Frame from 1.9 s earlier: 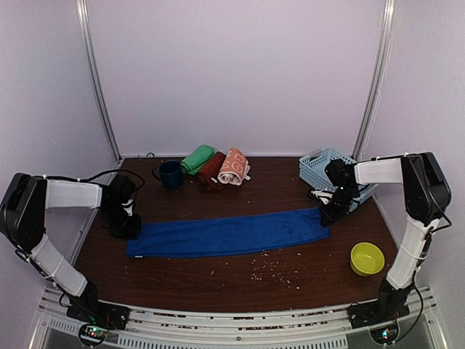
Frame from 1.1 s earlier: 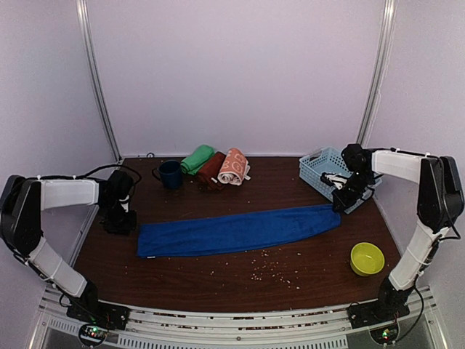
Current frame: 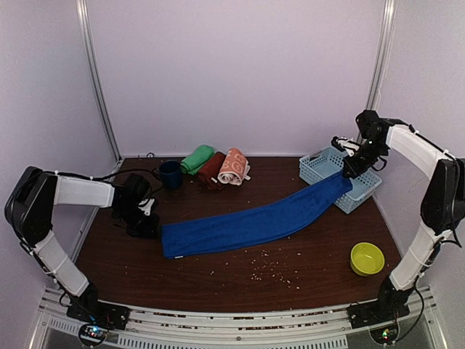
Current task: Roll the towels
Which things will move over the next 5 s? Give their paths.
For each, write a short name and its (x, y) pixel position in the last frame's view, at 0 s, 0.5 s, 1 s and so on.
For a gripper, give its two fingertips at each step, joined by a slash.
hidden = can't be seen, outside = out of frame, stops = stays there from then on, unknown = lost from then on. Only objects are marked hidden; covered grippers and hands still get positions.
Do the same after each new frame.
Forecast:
blue towel: (256, 225) (265, 221) (255, 223) (246, 226) (239, 228) (235, 228) (232, 228) stops
left gripper: (155, 239)/(159, 236) (158, 237)/(161, 235) (180, 222)/(183, 219) (182, 234)/(185, 231) (181, 237)/(184, 234) (177, 239)/(180, 236) (175, 240)/(178, 237) (177, 241)/(180, 238) (177, 241)/(180, 238) (173, 241)/(176, 238) (173, 231)/(177, 228)
right gripper: (343, 174)/(346, 177) (342, 164)/(344, 167) (311, 170)/(314, 173) (275, 181)/(278, 184) (241, 201)/(244, 203) (220, 206)/(223, 209) (202, 211)/(205, 214) (192, 218)/(195, 220) (187, 229)/(190, 231) (182, 233)/(186, 236) (194, 226)/(198, 229)

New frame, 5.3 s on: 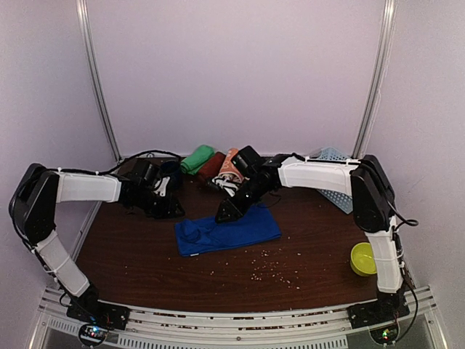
left gripper: (182, 216)/(185, 213) (183, 221)/(186, 218) (184, 221)/(187, 219) (179, 219)/(182, 217) (173, 220)/(176, 218) (180, 218)/(184, 216) (201, 218)/(205, 216) (212, 240)/(216, 237) (193, 242)/(197, 240) (199, 223)/(203, 221) (180, 254)/(184, 251)
right gripper: (215, 220)/(220, 222) (216, 235)/(220, 237) (209, 240)/(214, 242) (204, 250)/(210, 252) (205, 255)/(211, 257) (221, 235)/(226, 237) (249, 208)/(253, 211) (254, 211)/(258, 214) stops

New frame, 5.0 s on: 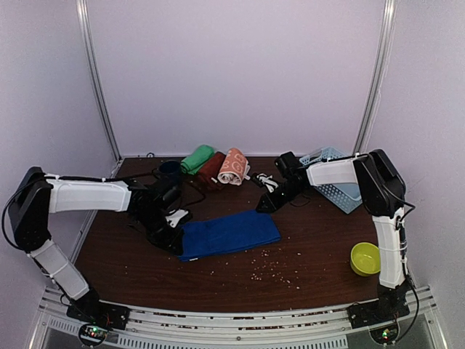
blue towel: (227, 236) (229, 233) (232, 233) (236, 233) (238, 233) (239, 232) (239, 233) (238, 235) (238, 237) (235, 237) (231, 237)
left gripper: (179, 256)/(182, 253) (195, 221)/(198, 218) (192, 214)/(196, 212) (189, 207)/(194, 205) (203, 215)/(207, 213) (199, 224)/(204, 222) (200, 221)/(204, 218) (202, 216)/(206, 214) (204, 212)/(208, 210) (204, 207)/(209, 204) (201, 201)/(207, 197)
right gripper: (256, 210)/(260, 213) (262, 196)/(267, 199) (265, 205)/(270, 208) (269, 215)/(274, 218) (270, 205)/(275, 208) (276, 218)/(281, 220) (278, 229)/(282, 231) (277, 240)/(281, 243) (276, 252)/(280, 254) (274, 260)/(277, 263) (273, 264)/(275, 269)

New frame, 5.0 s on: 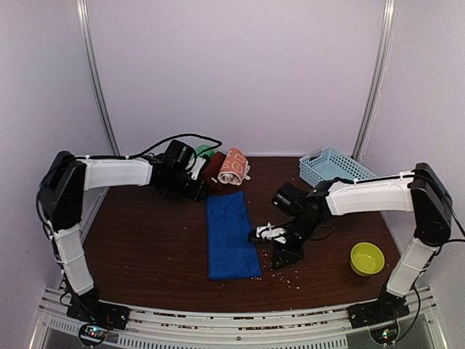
blue towel: (231, 237) (231, 237) (231, 237) (232, 238) (236, 243) (238, 246) (238, 246) (238, 246) (237, 248) stops
left gripper: (201, 201)/(207, 196) (206, 230)/(213, 227) (212, 260)/(219, 257) (218, 284)/(226, 281) (232, 284)/(238, 281) (238, 283)/(243, 280) (238, 283)/(243, 280) (238, 283)/(243, 280) (223, 270)/(230, 265) (214, 266)/(223, 259) (220, 280)/(229, 273)
right gripper: (272, 265)/(275, 269) (283, 249)/(286, 253) (293, 233)/(297, 237) (301, 223)/(306, 227) (296, 239)/(300, 249) (279, 259)/(283, 269) (252, 280)/(257, 287) (247, 281)/(252, 287) (242, 274)/(246, 279) (240, 268)/(244, 272) (247, 270)/(251, 274)

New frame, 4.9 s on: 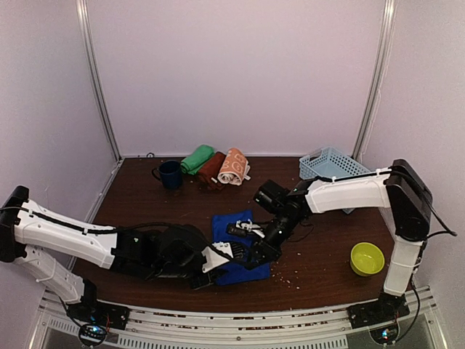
blue towel: (238, 249) (240, 252) (240, 251) (240, 251) (240, 249) (242, 248) (243, 249) (243, 251) (242, 254) (242, 256) (242, 258)
left gripper: (219, 278)/(228, 271) (223, 287)/(233, 281) (231, 307)/(237, 303) (236, 307)/(244, 304) (240, 300)/(248, 297) (248, 285)/(255, 281) (251, 282)/(255, 279) (248, 282)/(253, 279) (242, 281)/(247, 277) (235, 286)/(242, 280) (227, 292)/(236, 286)
right gripper: (244, 265)/(248, 269) (253, 280)/(258, 283) (253, 275)/(263, 280) (253, 270)/(262, 276) (260, 244)/(264, 248) (287, 211)/(290, 219) (280, 254)/(284, 264) (261, 282)/(266, 290) (256, 285)/(261, 291) (252, 285)/(257, 291) (249, 285)/(254, 290)

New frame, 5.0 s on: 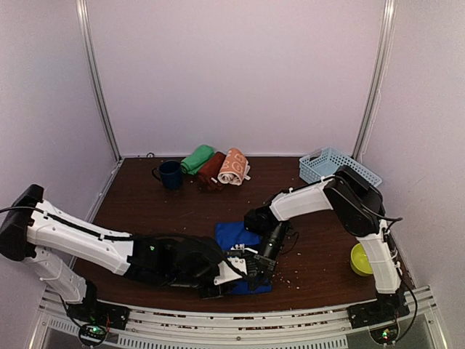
left gripper: (227, 292)/(236, 286) (229, 305)/(236, 302) (231, 305)/(239, 302) (237, 296)/(243, 294) (240, 290)/(247, 287) (242, 288)/(247, 285) (241, 284)/(246, 280) (227, 265)/(233, 261) (214, 245)/(220, 241) (202, 242)/(208, 236) (217, 288)/(225, 282)
right gripper: (249, 285)/(254, 290) (252, 283)/(261, 287) (255, 277)/(265, 281) (255, 259)/(264, 262) (256, 256)/(263, 261) (259, 271)/(266, 277) (263, 284)/(268, 292) (257, 286)/(262, 293) (252, 288)/(256, 294) (246, 279)/(251, 283) (248, 270)/(254, 274)

